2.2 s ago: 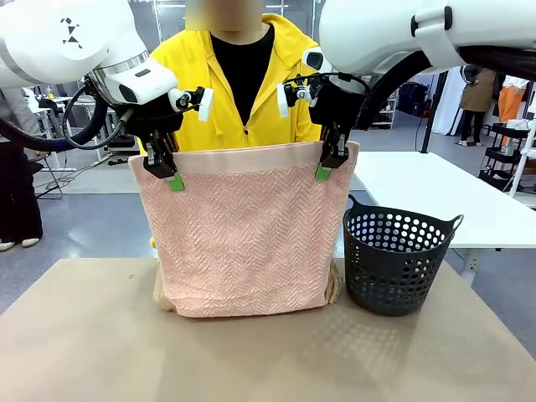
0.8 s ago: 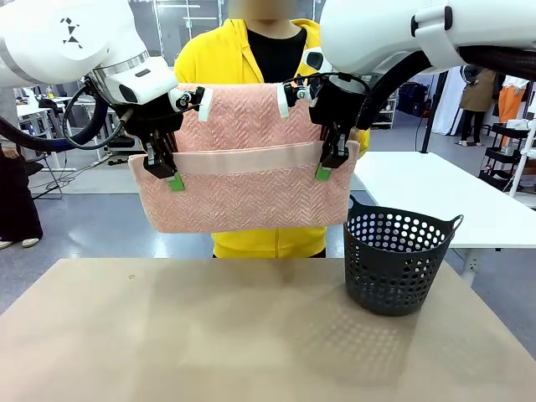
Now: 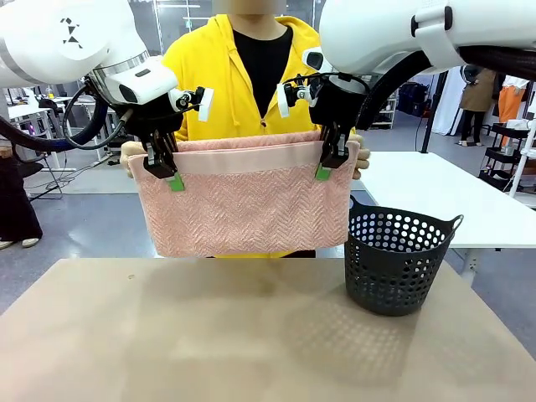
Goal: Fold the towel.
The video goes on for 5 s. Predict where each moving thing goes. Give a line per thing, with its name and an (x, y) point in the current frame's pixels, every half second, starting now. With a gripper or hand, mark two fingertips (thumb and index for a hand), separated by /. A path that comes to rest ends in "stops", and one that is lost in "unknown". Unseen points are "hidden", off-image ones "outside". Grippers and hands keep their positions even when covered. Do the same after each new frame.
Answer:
pink towel: (249, 197) (249, 199) (248, 201) (248, 200) (247, 199) (249, 194) (250, 198) (239, 243) (232, 281) (241, 288) (270, 285)
hand on the left: (148, 145)/(151, 156) (146, 151)/(150, 164) (144, 153)/(150, 167) (145, 152)/(152, 164) (146, 150)/(153, 162) (147, 148)/(158, 158) (149, 149)/(159, 163) (154, 215)/(151, 230) (165, 270)/(150, 279) (198, 278)/(182, 279) (277, 266)/(285, 266)
hand on the right: (345, 137)/(346, 149) (347, 142)/(346, 154) (349, 147)/(346, 157) (349, 149)/(345, 160) (349, 152)/(343, 162) (352, 147)/(344, 159) (353, 151)/(345, 160) (326, 209)/(325, 221) (302, 260)/(311, 271) (299, 276)/(311, 281) (307, 274)/(313, 278)
robot's left gripper: (181, 188)/(181, 187) (181, 188)/(182, 187) (182, 188)/(182, 187) (181, 190)/(182, 185) (176, 192)/(183, 169) (167, 162)/(169, 138) (143, 149)/(129, 126) (127, 125)/(92, 110) stops
robot's right gripper: (321, 176)/(321, 178) (321, 176)/(321, 177) (321, 176)/(321, 177) (321, 174)/(322, 178) (321, 159)/(325, 181) (335, 123)/(336, 148) (369, 107)/(356, 134) (405, 114)/(373, 132) stops

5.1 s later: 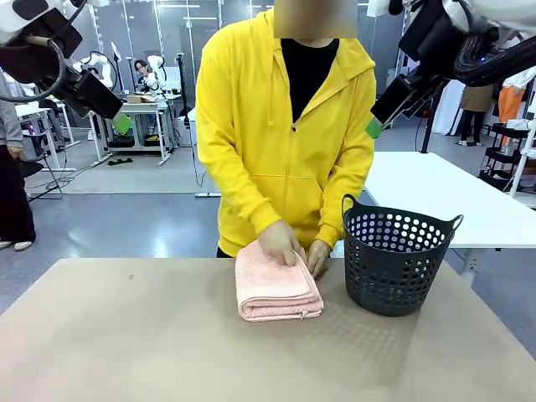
pink towel: (276, 285) (276, 282) (262, 311) (256, 325) stops
black perforated basket: (396, 258) (396, 258) (396, 258) (396, 258) (396, 258) (396, 258) (398, 241) (405, 173) (414, 168) (422, 162) (423, 159)
hand on the left: (292, 264)/(306, 264) (269, 237)/(272, 248) (224, 231)/(221, 238) (188, 250)/(183, 255) (179, 259)/(172, 268) (192, 262)/(185, 276) (202, 267)/(195, 279) (247, 260)/(240, 272) (295, 248)/(285, 258) (343, 237)/(330, 244) (353, 231)/(337, 238)
hand on the right: (308, 273)/(313, 277) (294, 264)/(309, 274) (281, 291)/(299, 303) (279, 297)/(297, 315) (319, 264)/(319, 274) (380, 189)/(377, 205) (363, 199)/(372, 196) (369, 143)/(378, 145) (382, 142)/(389, 146) (396, 141)/(401, 147) (396, 148)/(400, 156)
robot's left gripper: (126, 128)/(91, 111) (126, 128)/(91, 111) (126, 128)/(91, 111) (126, 128)/(91, 111) (126, 128)/(91, 111) (126, 128)/(91, 111) (133, 146)/(100, 131) (150, 188)/(120, 184) (172, 235)/(144, 238) (193, 266)/(167, 279) (200, 284)/(176, 301)

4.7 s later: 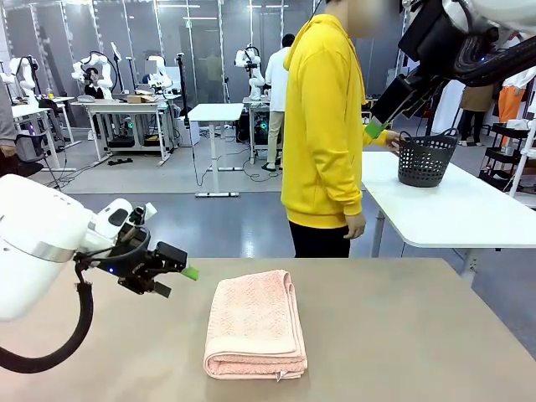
pink towel: (255, 327) (255, 327) (255, 327) (255, 327) (256, 326) (257, 326) (258, 325) (247, 322) (211, 320) (142, 322) (74, 327)
hand on the left: (362, 232)/(348, 239) (348, 231)/(330, 238) (347, 235)/(330, 242) (350, 240)/(333, 247) (351, 243)/(334, 250) (349, 229)/(335, 236) (348, 216)/(335, 222) (351, 216)/(338, 221) (354, 219)/(340, 224) (354, 221)/(341, 226) (352, 223)/(338, 228)
hand on the right: (401, 141)/(405, 147) (392, 153)/(397, 162) (394, 155)/(398, 163) outside outside outside outside outside outside outside outside
robot's left gripper: (197, 275)/(172, 289) (202, 286)/(180, 305) (212, 294)/(194, 316) (223, 299)/(207, 325) (227, 297)/(214, 323) (230, 311)/(227, 316) (228, 313)/(227, 315) (227, 309)/(225, 312) (198, 297)/(196, 300) (122, 296)/(120, 299) (51, 304)/(48, 306)

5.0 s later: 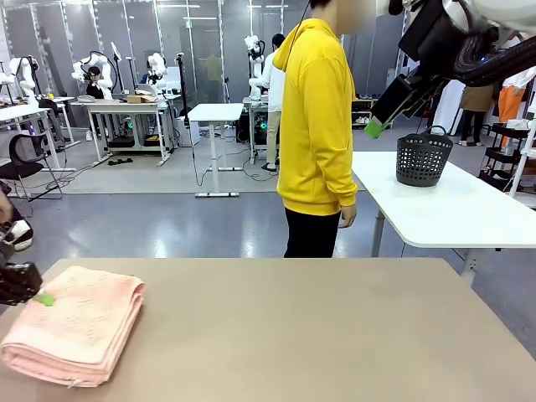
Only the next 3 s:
pink towel: (74, 327) (61, 333) (57, 335) stops
robot's left gripper: (51, 304)/(48, 306) (36, 311)/(21, 318) (37, 309)/(15, 318) (28, 306)/outside stops

